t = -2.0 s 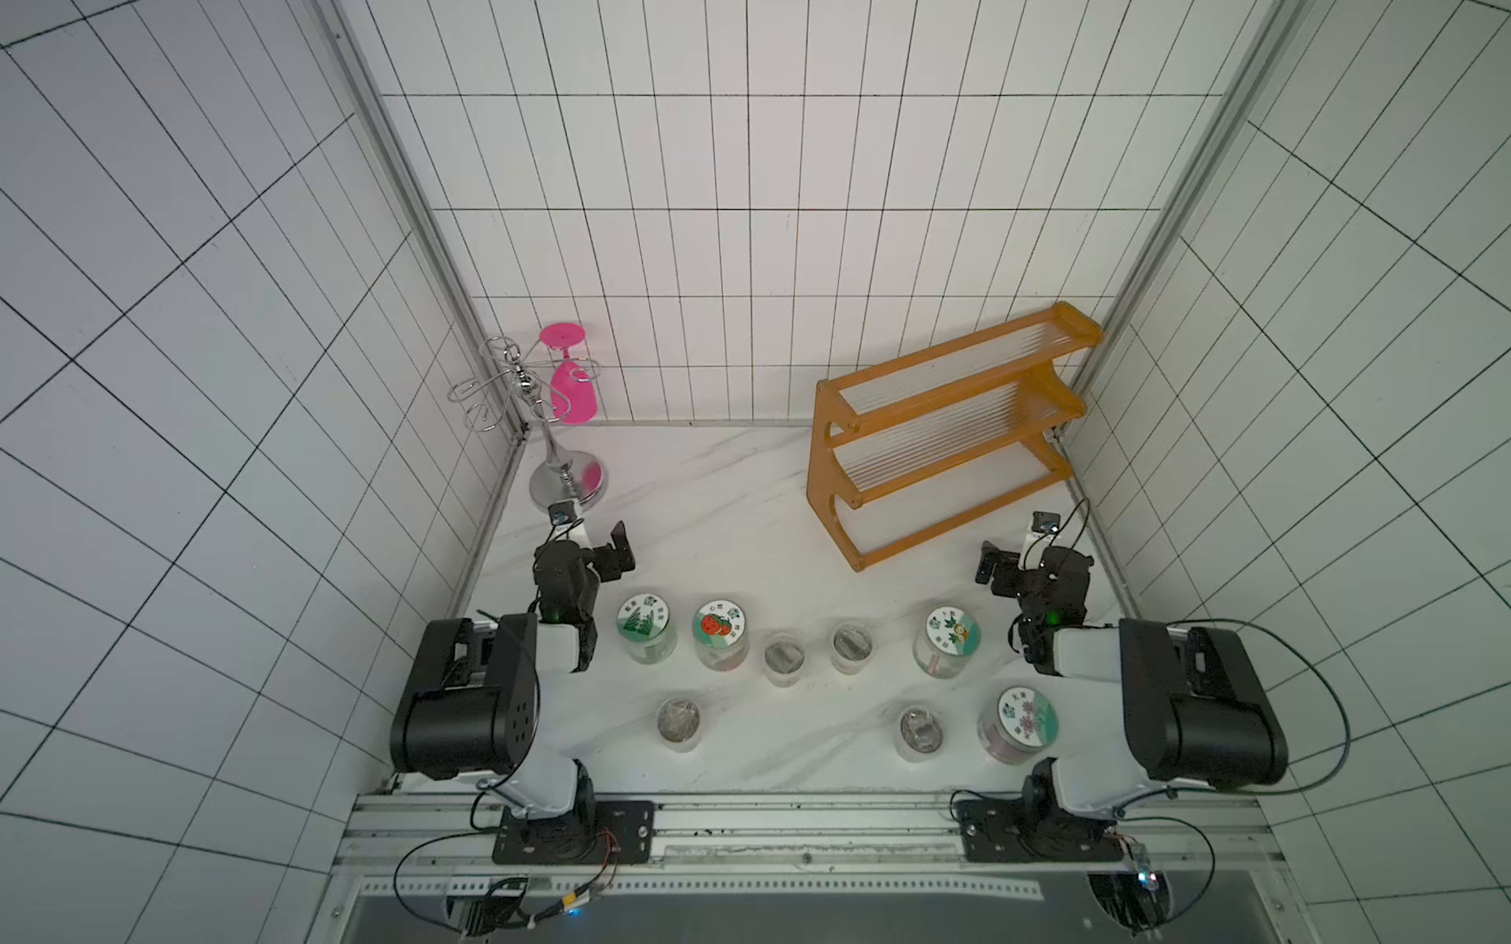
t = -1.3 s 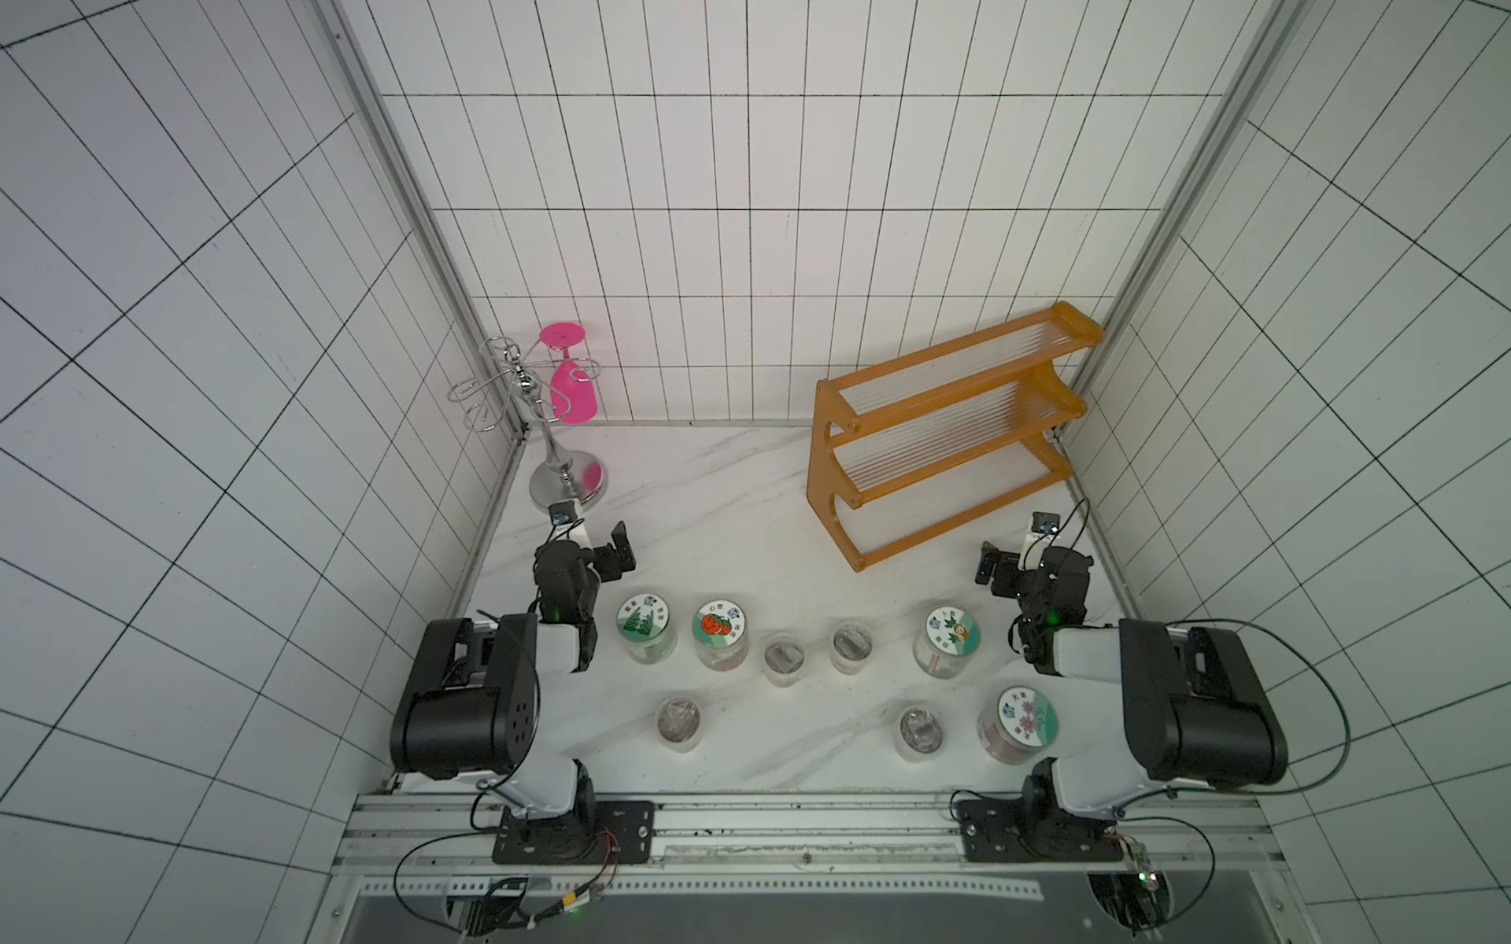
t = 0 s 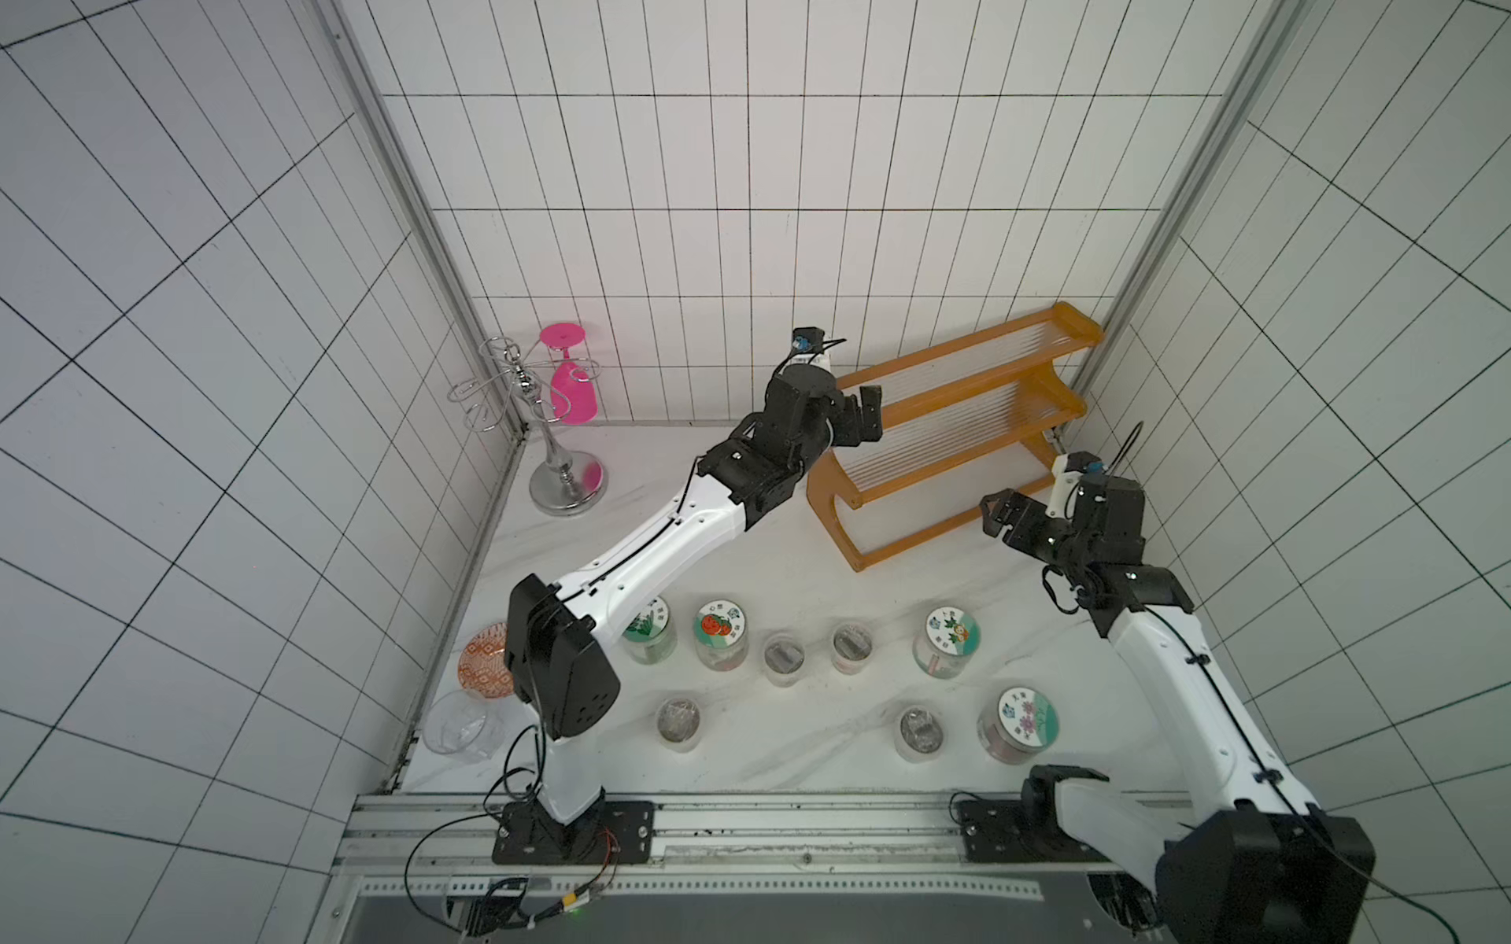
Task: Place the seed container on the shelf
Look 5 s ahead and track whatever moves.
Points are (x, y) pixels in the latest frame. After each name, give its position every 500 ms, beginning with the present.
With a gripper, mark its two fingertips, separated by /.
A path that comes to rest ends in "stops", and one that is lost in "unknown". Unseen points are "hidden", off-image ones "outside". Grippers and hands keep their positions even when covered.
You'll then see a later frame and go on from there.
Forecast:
wooden three-tier shelf: (947, 437) (947, 437) (941, 440) (894, 449) (854, 454) (842, 463) (831, 472) stops
robot's left gripper: (814, 392)/(879, 391) (820, 404)/(870, 401) (824, 404)/(851, 401) (752, 404)/(771, 401) (703, 405)/(719, 404) (667, 400)/(678, 400) (661, 404)/(672, 402) (660, 408)/(669, 406) (658, 407)/(668, 405) (652, 408)/(670, 405) (630, 419)/(673, 412)
robot's right gripper: (982, 501)/(1031, 522) (966, 510)/(1016, 527) (969, 514)/(1020, 531) (972, 518)/(1022, 533) (948, 536)/(995, 545) (920, 548)/(961, 552) (882, 566)/(922, 567) (870, 575)/(910, 576) (850, 591)/(891, 589) (834, 619)/(879, 614) (826, 634)/(878, 629)

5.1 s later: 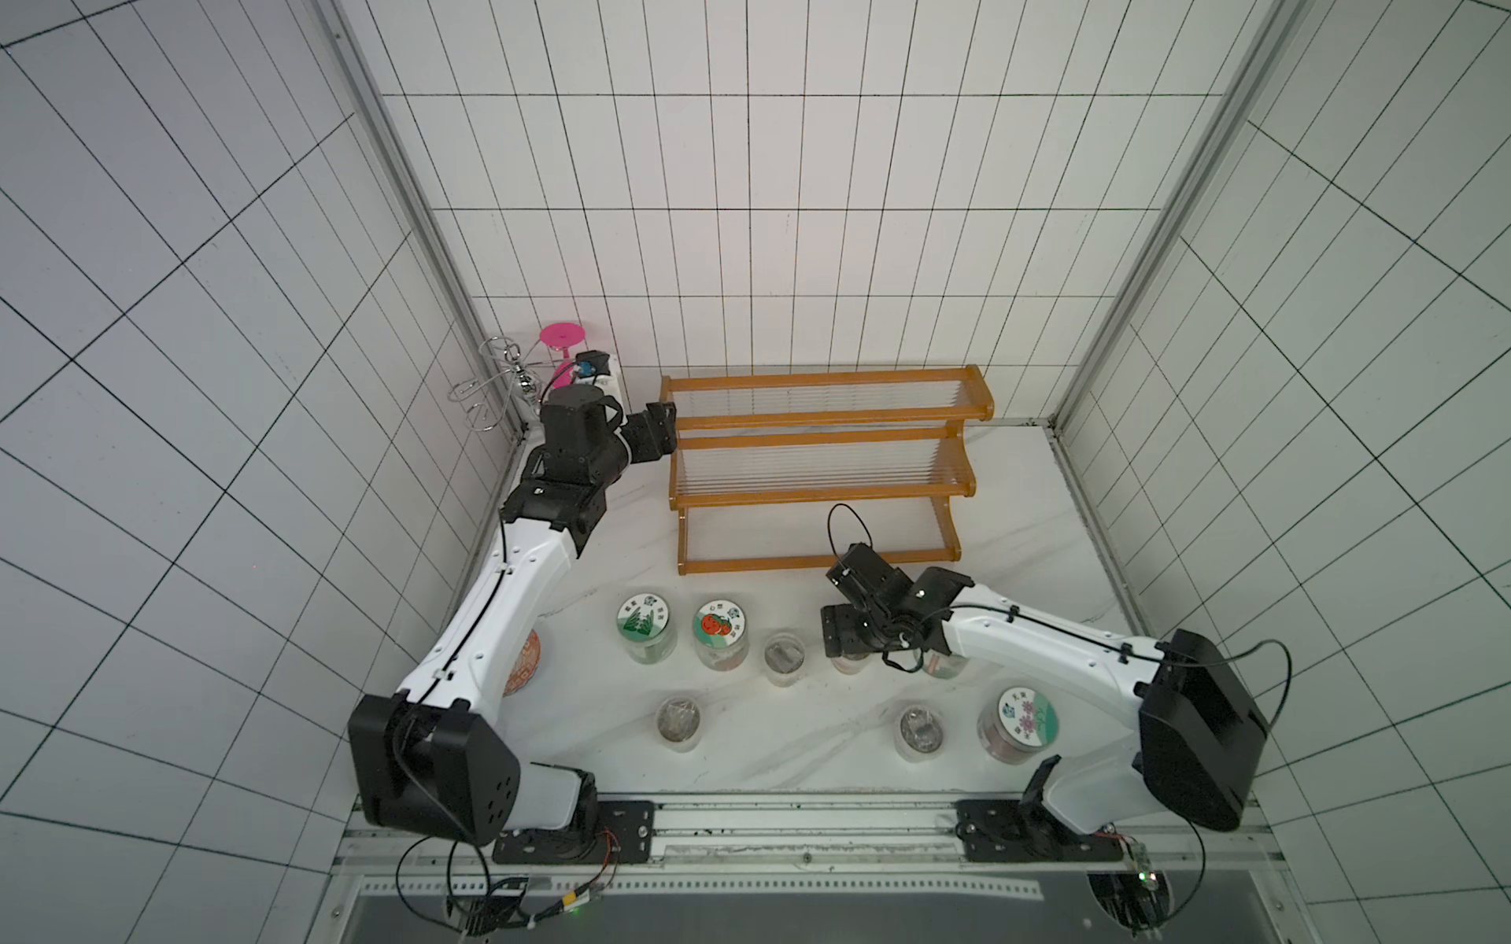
small clear cup of red seeds: (850, 647) (850, 647) (850, 647) (873, 612) (907, 559) (907, 567) (901, 573) (898, 573) (882, 552) (856, 517) (818, 474)
robot's left gripper: (626, 416)/(673, 408) (614, 416)/(675, 408) (612, 421)/(672, 415) (653, 433)/(714, 440) (772, 488)/(814, 544) (868, 536)/(894, 604) (892, 547)/(917, 615) (897, 551)/(917, 603) (902, 557)/(916, 594) (889, 548)/(906, 581) (793, 461)/(826, 476)
robot's right gripper: (826, 637)/(878, 632) (829, 650)/(882, 644) (832, 650)/(872, 645) (839, 616)/(881, 610) (894, 555)/(941, 548) (899, 563)/(946, 555) (895, 568)/(940, 560) (892, 570)/(936, 562) (888, 573)/(933, 565) (896, 553)/(957, 543) (967, 542)/(1035, 542)

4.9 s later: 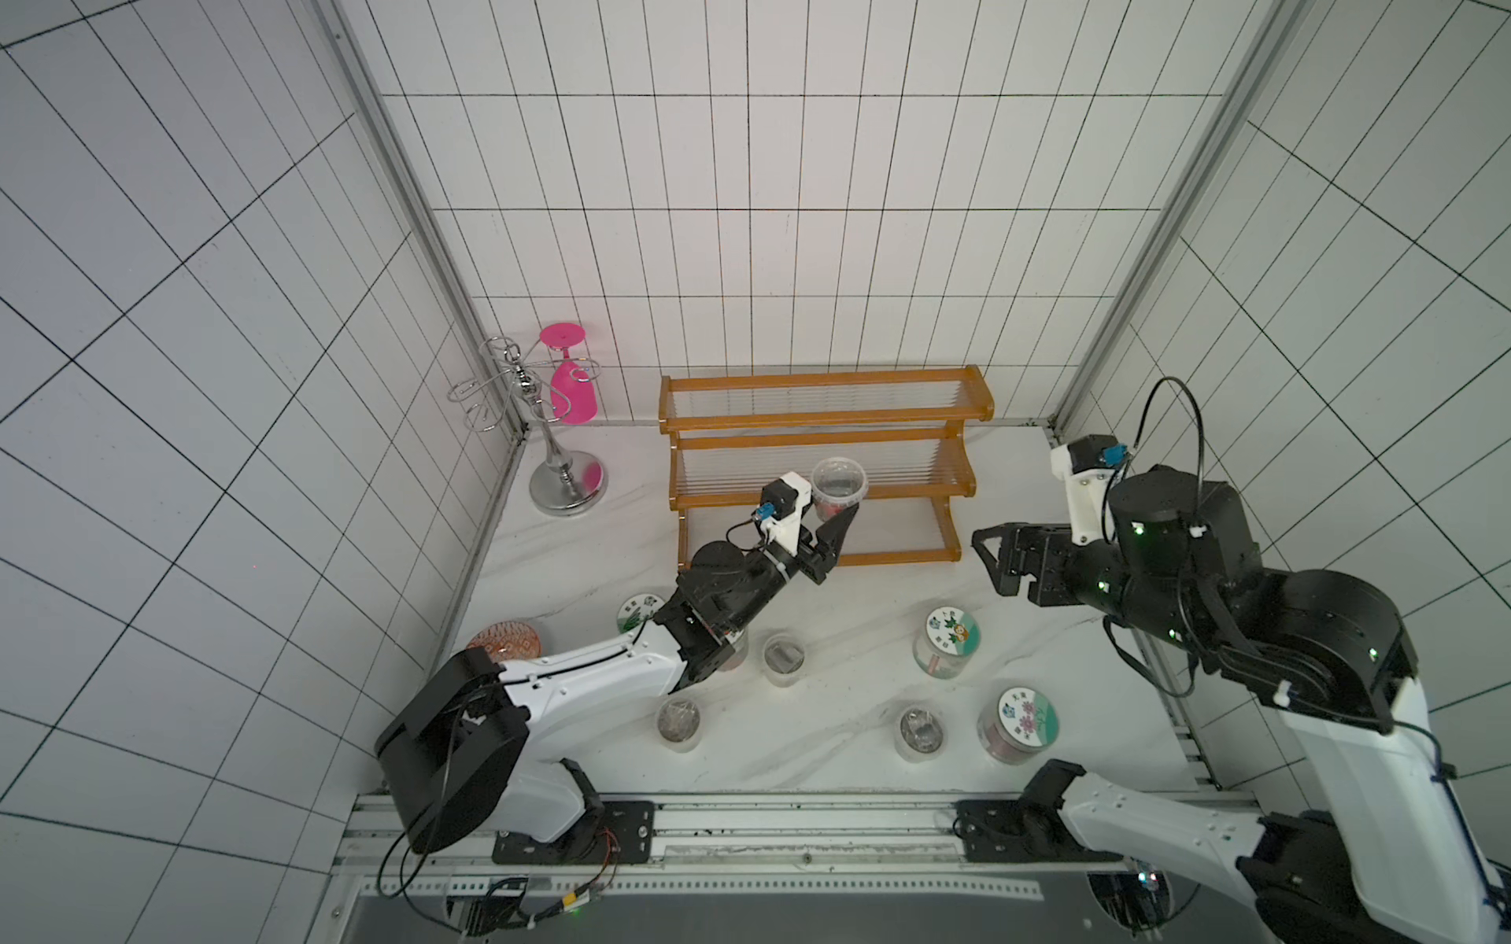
small clear cup of red seeds: (836, 489) (746, 414) (713, 383) stops
robot's left gripper: (822, 482)/(853, 503) (709, 397)/(745, 398) (697, 382)/(732, 380) (701, 381)/(736, 380) (691, 381)/(740, 380) (679, 395)/(733, 396) (647, 412)/(710, 411) (664, 475)/(726, 476) (745, 588)/(805, 611) (753, 649)/(809, 668) (753, 657)/(808, 675)
robot's right gripper: (971, 536)/(1039, 534) (931, 553)/(996, 553) (924, 558)/(987, 558) (929, 556)/(992, 557) (934, 558)/(998, 560) (934, 559)/(998, 562) (931, 567)/(994, 568) (905, 585)/(965, 577) (883, 599)/(938, 588) stops

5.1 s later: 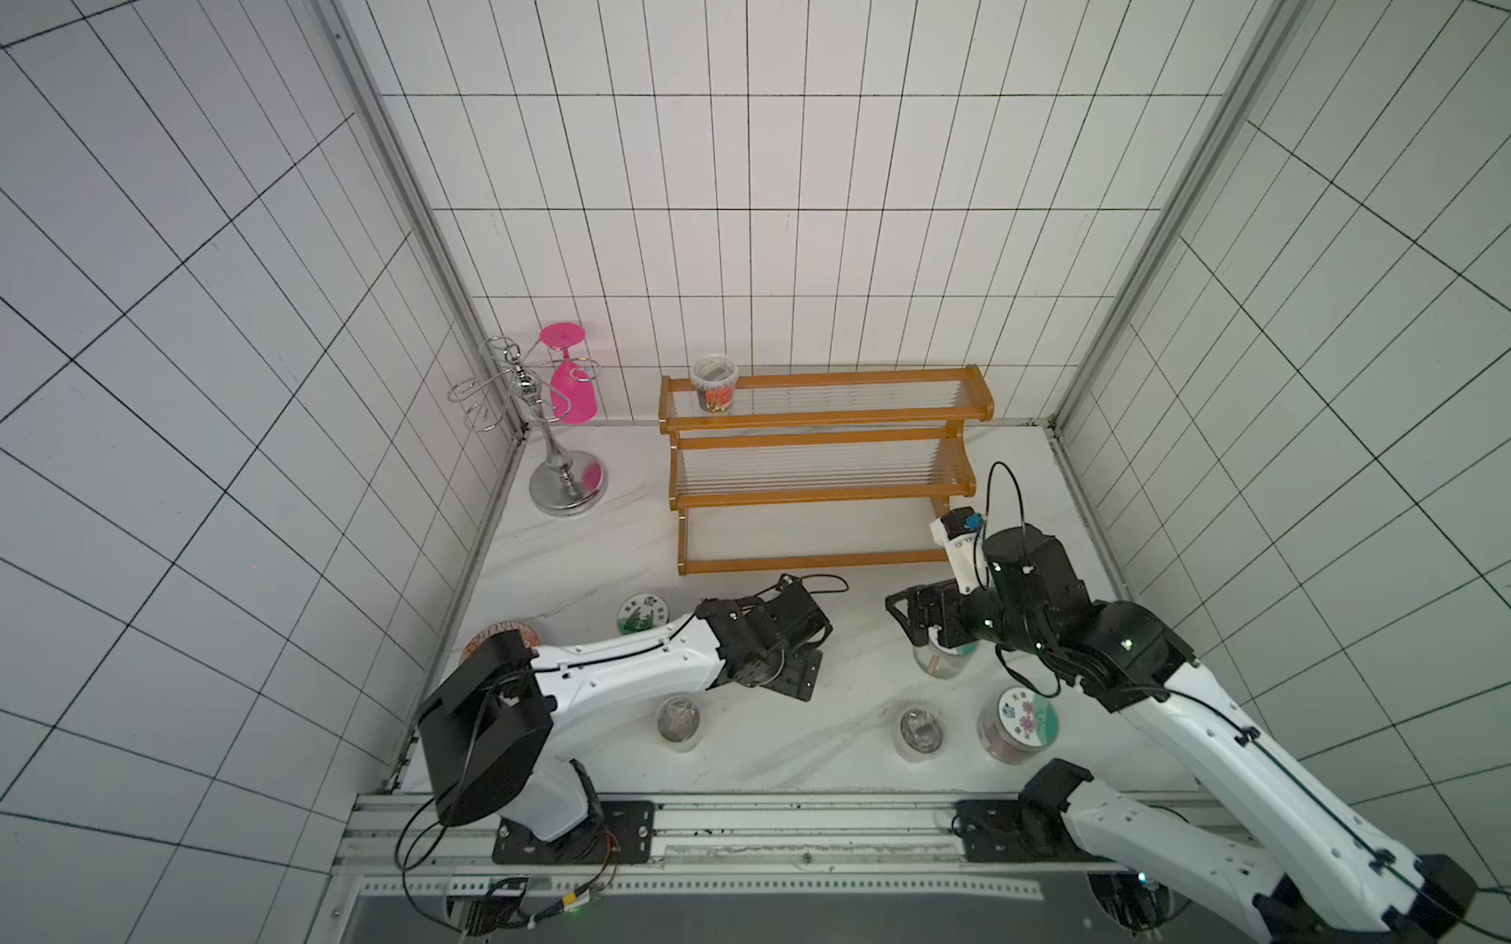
small clear cup of dark seeds: hidden hidden hidden hidden (753, 559) (753, 560) (758, 556) (762, 555) (761, 535) (770, 469) (781, 412)
robot's left gripper: (754, 658)/(808, 676) (762, 652)/(810, 669) (763, 649)/(803, 665) (743, 561)/(787, 567) (726, 545)/(773, 551) (726, 548)/(772, 555) (734, 543)/(779, 549) (736, 543)/(781, 547) (719, 518)/(783, 524) (642, 480)/(710, 496) (624, 487)/(693, 500)
robot's right gripper: (888, 603)/(941, 590) (893, 606)/(946, 592) (893, 609)/(945, 593) (861, 578)/(903, 550) (783, 568)/(819, 524) (755, 583)/(780, 527) (743, 572)/(766, 523) (747, 566)/(761, 533) (747, 559)/(761, 529) (766, 483)/(786, 460) (762, 396)/(790, 381)

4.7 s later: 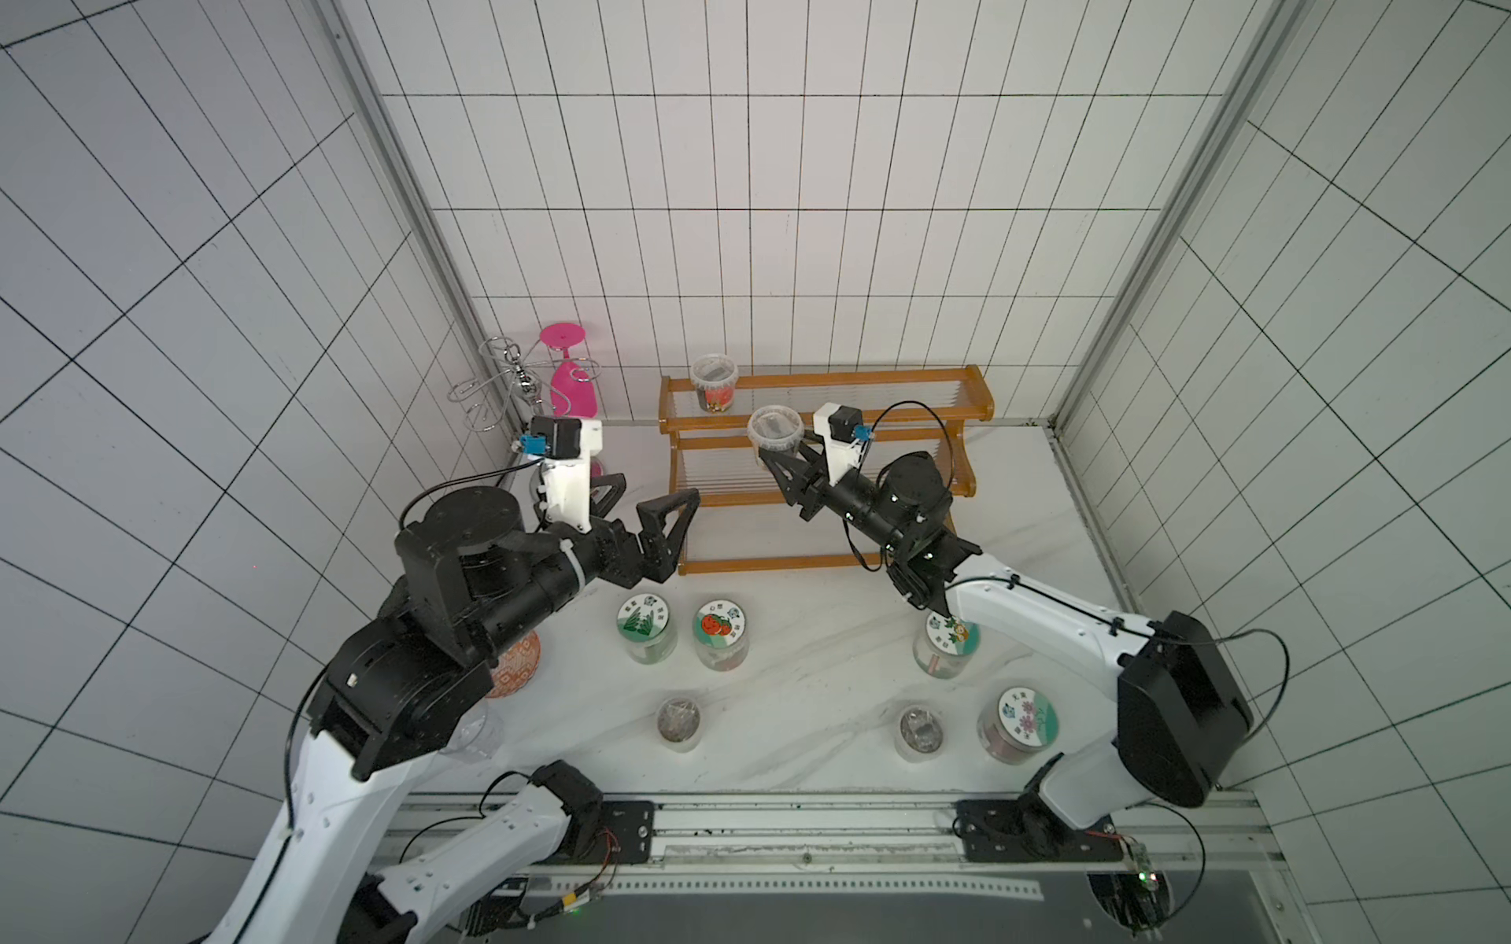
small clear cup of dark seeds: (777, 434) (783, 398) (784, 371) (777, 378) stops
robot's left gripper: (629, 479)/(698, 495) (622, 492)/(690, 503) (604, 493)/(674, 503) (595, 495)/(666, 503) (586, 497)/(658, 504) (588, 499)/(660, 506) (590, 503)/(662, 510) (638, 535)/(706, 539) (650, 634)/(715, 626) (641, 693)/(705, 674) (646, 737)/(713, 720)
robot's right gripper: (763, 447)/(786, 429) (769, 381)/(797, 369) (772, 377)/(800, 367) (766, 385)/(795, 374) (755, 386)/(797, 371) (763, 383)/(811, 366) (778, 401)/(823, 383) (815, 442)/(861, 421) (833, 553)/(877, 535) (833, 652)/(881, 634) (816, 670)/(862, 647)

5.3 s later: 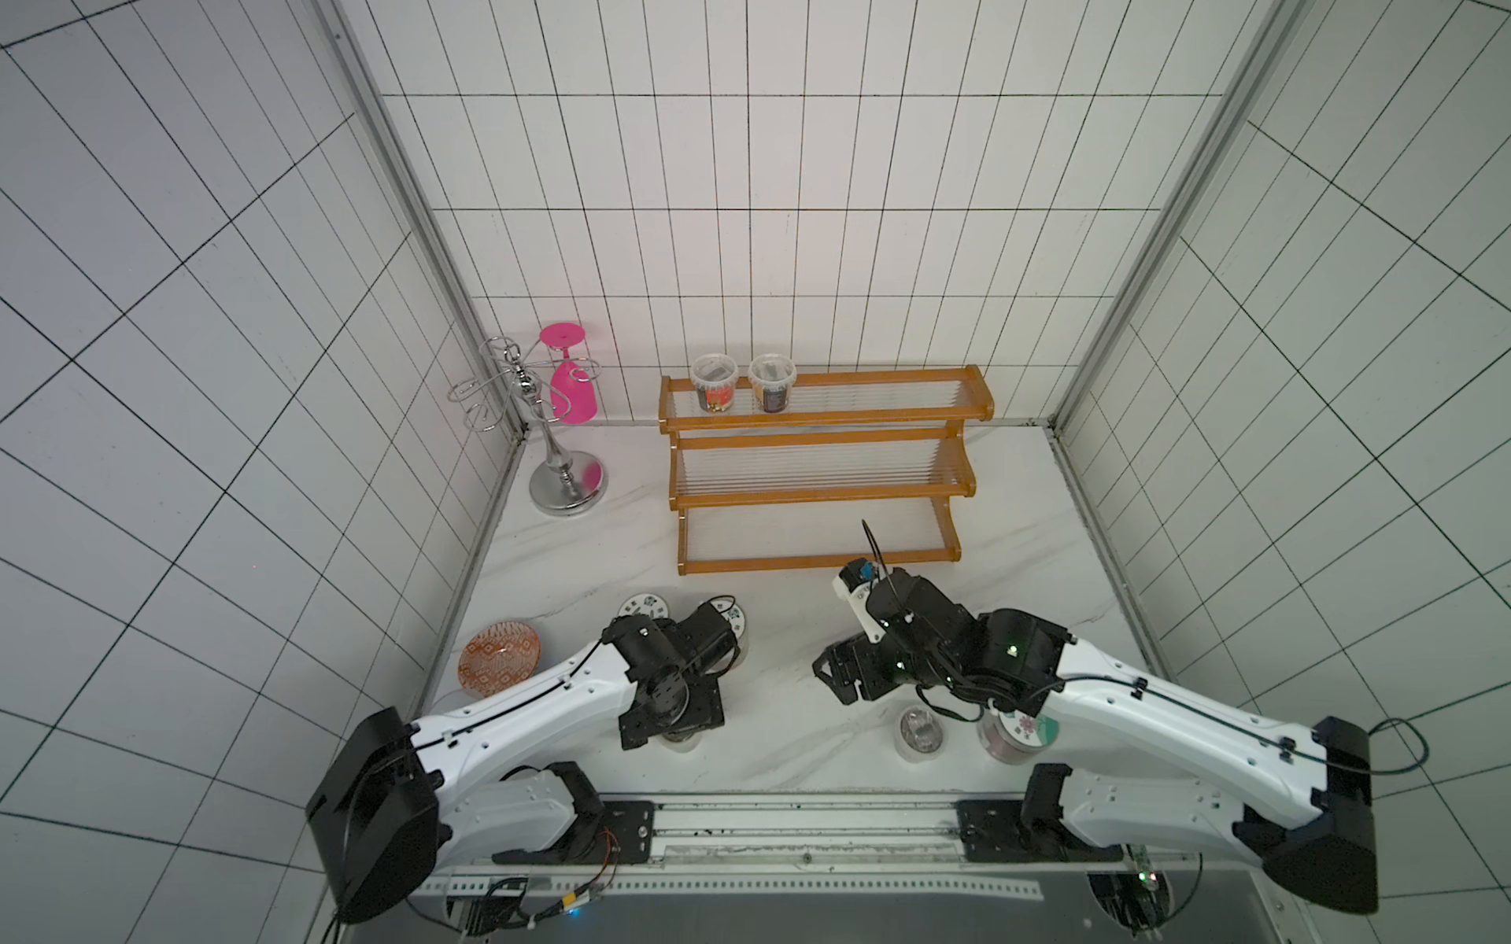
small clear cup of brown seeds: (680, 722) (678, 713) (696, 655) (733, 601) (747, 597) (749, 597) (751, 596) (756, 585) (780, 537) (832, 441) (845, 382)
robot's left gripper: (648, 736)/(708, 722) (655, 729)/(701, 720) (666, 649)/(717, 648) (711, 588)/(762, 593) (724, 593)/(774, 598) (726, 597)/(777, 601) (724, 595)/(776, 599) (700, 578)/(770, 577) (686, 547)/(751, 545) (651, 535)/(716, 535) (639, 532)/(705, 532)
robot's right gripper: (815, 670)/(860, 647) (818, 676)/(860, 649) (820, 676)/(849, 618) (774, 666)/(795, 591) (745, 648)/(766, 577) (742, 624)/(760, 572) (743, 618)/(757, 577) (743, 602)/(758, 566) (771, 563)/(789, 531) (825, 444)/(850, 424) (837, 385)/(862, 372)

